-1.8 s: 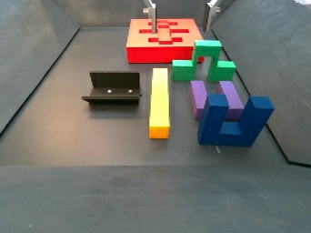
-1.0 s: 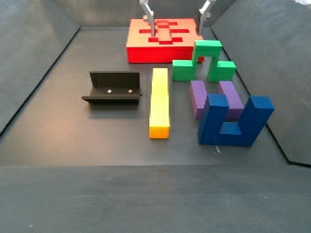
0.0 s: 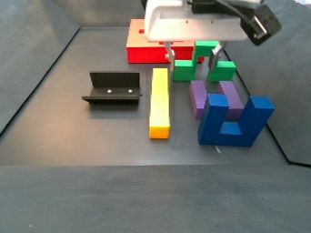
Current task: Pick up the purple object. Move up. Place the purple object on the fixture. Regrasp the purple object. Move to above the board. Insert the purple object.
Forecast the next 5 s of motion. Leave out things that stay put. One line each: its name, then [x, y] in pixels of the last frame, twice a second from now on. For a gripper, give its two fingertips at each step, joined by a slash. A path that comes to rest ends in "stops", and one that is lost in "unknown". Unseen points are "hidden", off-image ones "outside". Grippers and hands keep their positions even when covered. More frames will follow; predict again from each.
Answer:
purple U-shaped block: [217, 100] [217, 100] [217, 100] [217, 100] [220, 99] [222, 97] [223, 98] [223, 98] [225, 91] [227, 80] [207, 65]
gripper: [171, 68]/[207, 68] [177, 77]/[211, 77] [180, 82]/[214, 81] [181, 87]/[214, 86] [182, 90]/[215, 89] [192, 89]/[207, 88] [192, 90]/[207, 89] [192, 89]/[207, 89] [195, 80]/[210, 80] [194, 71]/[210, 70] [174, 52]/[191, 51]

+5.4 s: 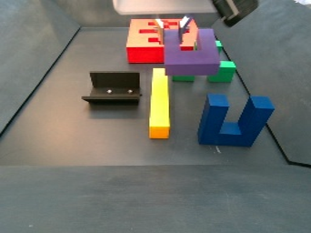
purple U-shaped block: [191, 53] [174, 50] [158, 48] [148, 48] [137, 53] [126, 58] [120, 63] [113, 68] [109, 72] [108, 73] [108, 75]
gripper: [160, 41]/[178, 41] [147, 35]/[164, 36] [135, 31]/[152, 32] [123, 31]/[139, 32] [113, 38]/[129, 39] [103, 43]/[119, 44] [96, 48]/[112, 49] [89, 51]/[105, 52] [85, 54]/[101, 55] [78, 57]/[107, 59] [72, 55]/[108, 56]

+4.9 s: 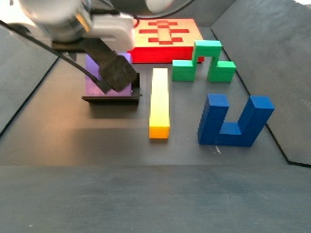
gripper: [74, 57]/[110, 58] [62, 44]/[99, 45] [51, 38]/[89, 37] [50, 37]/[89, 36] [54, 37]/[92, 36] [57, 34]/[95, 35] [62, 41]/[99, 41] [71, 56]/[106, 55] [72, 66]/[107, 65] [83, 69]/[99, 68] [83, 69]/[99, 68]

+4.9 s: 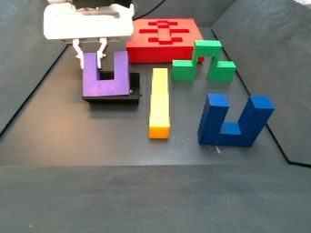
gripper: [83, 69]/[99, 68] [83, 69]/[99, 68] [85, 68]/[101, 68] [71, 25]/[89, 24] outside outside outside outside outside outside outside

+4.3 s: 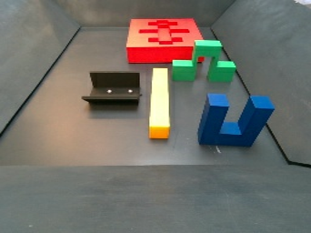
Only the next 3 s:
purple U-shaped block: hidden hidden hidden [160, 4] [161, 7] [163, 10] [164, 12]
gripper: outside outside outside outside [144, 1]/[155, 1] [147, 3]/[158, 4] [147, 11]/[158, 11]

